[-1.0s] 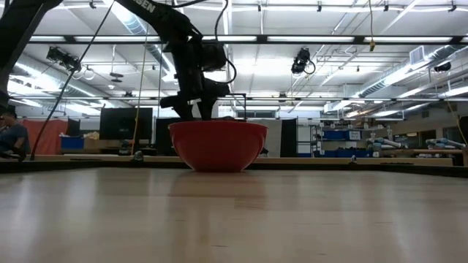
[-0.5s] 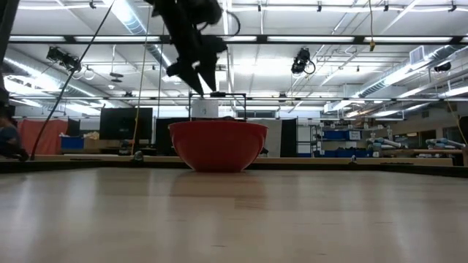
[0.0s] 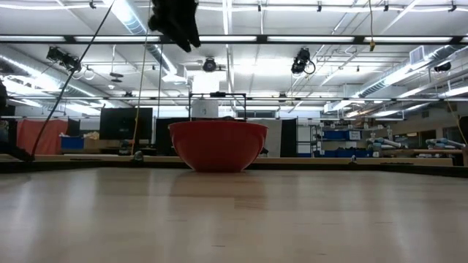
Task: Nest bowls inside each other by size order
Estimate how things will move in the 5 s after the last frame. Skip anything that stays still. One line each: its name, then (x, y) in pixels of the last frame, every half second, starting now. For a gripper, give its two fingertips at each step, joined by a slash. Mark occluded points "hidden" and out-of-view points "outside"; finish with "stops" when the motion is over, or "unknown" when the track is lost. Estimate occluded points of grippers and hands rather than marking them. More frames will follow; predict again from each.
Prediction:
robot's left gripper: (190, 53)/(198, 48) (151, 48)/(163, 41) (121, 51)/(129, 42) (123, 63)/(126, 54) (128, 71)/(129, 61) (133, 61)/(133, 50) (134, 76)/(134, 66) (130, 99)/(131, 96) stops
robot's right gripper: outside (297, 8)/(299, 18) (327, 32)/(328, 42) (326, 55)/(327, 67) (331, 71)/(330, 85) (337, 73)/(334, 87) (335, 67)/(334, 75) (335, 74)/(333, 79) stops

